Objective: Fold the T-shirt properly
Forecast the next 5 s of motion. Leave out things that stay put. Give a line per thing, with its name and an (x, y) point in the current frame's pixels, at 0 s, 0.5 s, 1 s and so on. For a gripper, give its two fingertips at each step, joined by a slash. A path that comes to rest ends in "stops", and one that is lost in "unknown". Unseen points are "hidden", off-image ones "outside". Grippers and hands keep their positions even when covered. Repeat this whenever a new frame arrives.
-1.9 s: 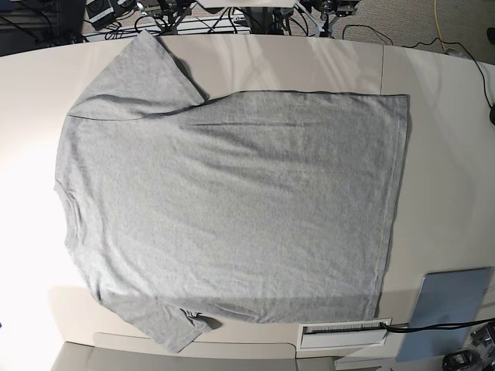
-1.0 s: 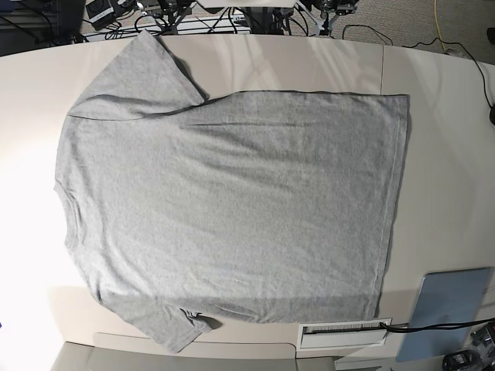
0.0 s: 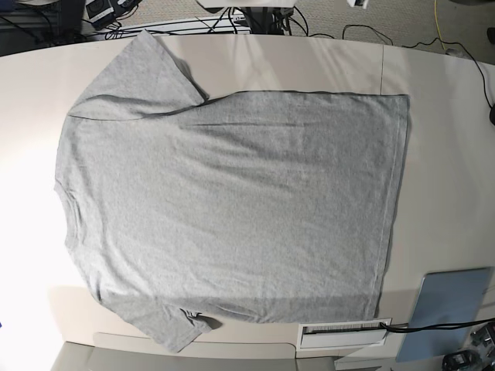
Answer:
grey T-shirt: (224, 199) (224, 199) (224, 199) (224, 199) (224, 199) (223, 200) (223, 200) (223, 201) (223, 201) (224, 195) (230, 175)
robot's left gripper: outside (384, 12)/(369, 2) (399, 85)/(384, 63) (381, 111)/(370, 88) (386, 128)/(376, 105) (378, 121)/(376, 117) (374, 117)/(373, 116) (373, 118)/(372, 117) (373, 118)/(372, 117) (378, 121)/(377, 119) (403, 86)/(402, 85)
robot's right gripper: outside outside (82, 27)/(69, 39) (63, 37)/(50, 49) (71, 60)/(55, 75) (85, 57)/(72, 75) (70, 60)/(62, 78) (102, 65)/(97, 83) (109, 86)/(105, 99) (103, 88)/(102, 90) (93, 60)/(92, 62)

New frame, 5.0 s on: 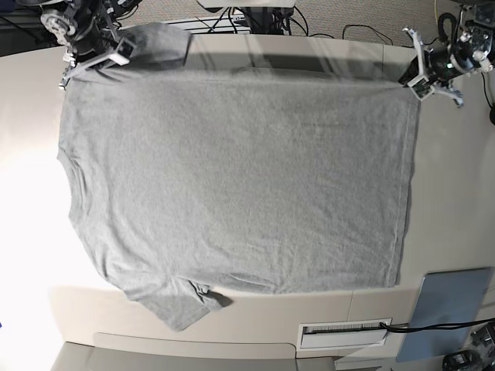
grey T-shirt: (230, 175) (234, 158) (234, 175) (233, 181) (232, 187) (231, 191) (231, 191) (231, 191) (229, 176) (226, 146) (226, 139)
robot's left gripper: (403, 86)/(402, 85) (407, 57)/(406, 56) (414, 97)/(413, 96) (406, 129)/(404, 127) (405, 148)/(404, 147) (406, 155)/(405, 154) (417, 161)/(399, 149) (387, 134)/(387, 134) (379, 106)/(378, 105) (374, 55)/(374, 55) (390, 90)/(384, 87)
robot's right gripper: (93, 60)/(92, 62) (91, 42)/(90, 43) (87, 106)/(86, 108) (92, 152)/(91, 154) (103, 161)/(102, 162) (101, 164)/(100, 165) (101, 160)/(88, 172) (94, 141)/(94, 141) (96, 112)/(96, 112) (82, 72)/(81, 72) (76, 110)/(76, 110)

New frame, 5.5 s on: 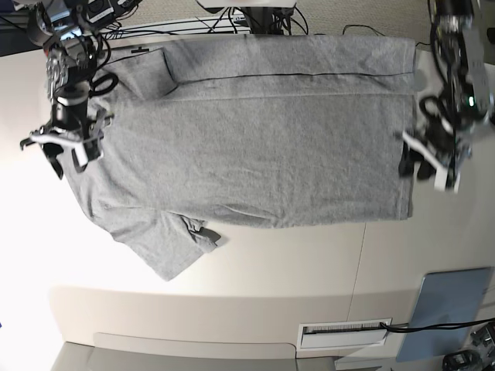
grey T-shirt: (226, 139) (226, 139) (226, 139) (226, 139) (226, 139) (226, 139) (225, 140) (224, 144) (220, 135) (219, 124) (218, 112)
robot's left gripper: (419, 180)/(403, 178) (421, 223)/(407, 226) (405, 213)/(392, 215) (391, 212)/(389, 212) (391, 210)/(389, 211) (391, 210)/(389, 211) (389, 212)/(387, 212) (390, 234)/(388, 234) (395, 213)/(393, 213) (390, 163)/(388, 163) (396, 151)/(394, 150)
robot's right gripper: (78, 162)/(60, 168) (89, 170)/(71, 177) (89, 171)/(71, 178) (100, 193)/(83, 200) (109, 225)/(95, 228) (102, 211)/(88, 212) (94, 207)/(93, 207) (77, 206)/(76, 207) (62, 200)/(60, 201) (46, 147)/(44, 147) (52, 124)/(50, 124)

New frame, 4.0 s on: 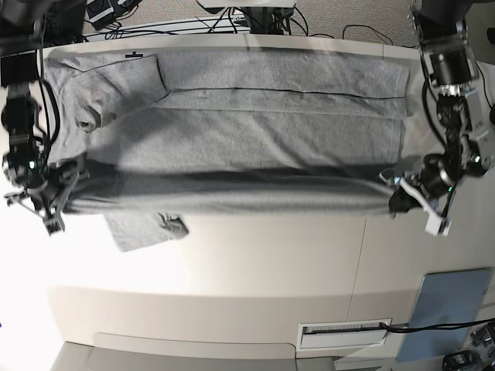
grey T-shirt: (220, 135) (219, 124) (218, 112) (218, 107) (216, 105) (216, 104) (216, 104) (216, 104) (216, 104) (217, 102) (219, 100)
robot's left gripper: (395, 213)/(393, 213) (390, 163)/(388, 163) (396, 151)/(394, 150) (401, 151)/(400, 151) (411, 149)/(392, 142) (410, 147)/(392, 140) (398, 143)/(380, 136) (401, 147)/(383, 141) stops
robot's right gripper: (62, 200)/(60, 201) (46, 147)/(44, 147) (52, 124)/(50, 124) (50, 119)/(49, 120) (60, 119)/(41, 125) (72, 166)/(53, 168) (119, 190)/(103, 193) (118, 189)/(117, 189) (107, 203)/(106, 203) (127, 140)/(126, 141) (151, 71)/(151, 71)

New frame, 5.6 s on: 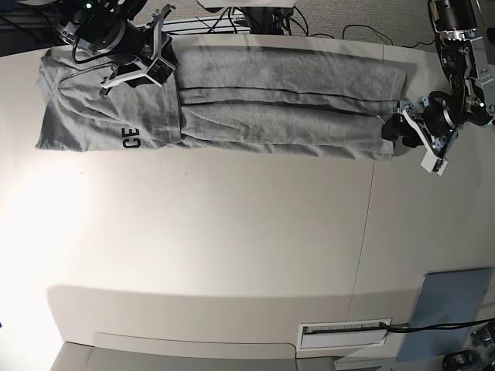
grey T-shirt: (219, 100) (219, 100) (219, 100) (232, 103) (246, 107) (226, 105) (210, 104) stops
robot's left gripper: (403, 146)/(384, 140) (403, 136)/(384, 130) (393, 119)/(377, 116) (390, 123)/(388, 123) (415, 145)/(412, 145) (306, 121)/(303, 119) (254, 121)/(250, 119) (233, 123)/(213, 106) (285, 142)/(262, 127) (283, 126)/(261, 110) (283, 126)/(261, 110)
robot's right gripper: (173, 59)/(163, 72) (134, 103)/(118, 116) (124, 110)/(107, 123) (110, 123)/(93, 134) (48, 133)/(31, 138) (45, 133)/(28, 138) (45, 133)/(28, 138) (45, 133)/(28, 138) (54, 125)/(37, 130) (78, 96)/(65, 98) (97, 86)/(87, 87)

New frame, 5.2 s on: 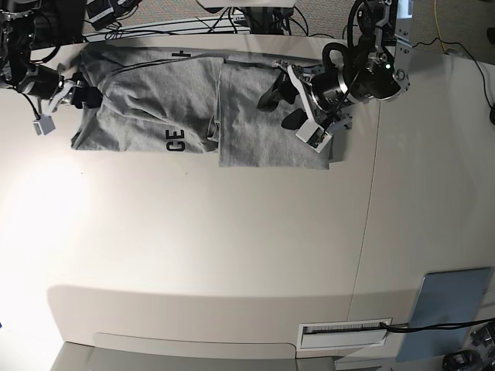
grey T-shirt: (207, 105) (200, 105) (190, 104) (204, 107) (223, 110) (230, 109) stops
robot's left gripper: (283, 126)/(261, 110) (286, 124)/(264, 108) (295, 131)/(273, 115) (286, 117)/(266, 104) (280, 117)/(260, 103) (278, 116)/(259, 102) (279, 116)/(259, 102) (279, 115)/(259, 101) (294, 121)/(274, 107) (293, 117)/(274, 102) (265, 86)/(244, 72)
robot's right gripper: (106, 93)/(97, 93) (117, 95)/(116, 95) (77, 112)/(76, 112) (155, 133)/(153, 134) (255, 122)/(254, 124) (284, 114)/(282, 116) (271, 110)/(269, 113) (280, 91)/(271, 112) (258, 129)/(241, 150) (135, 186)/(112, 195) (109, 167)/(87, 174)

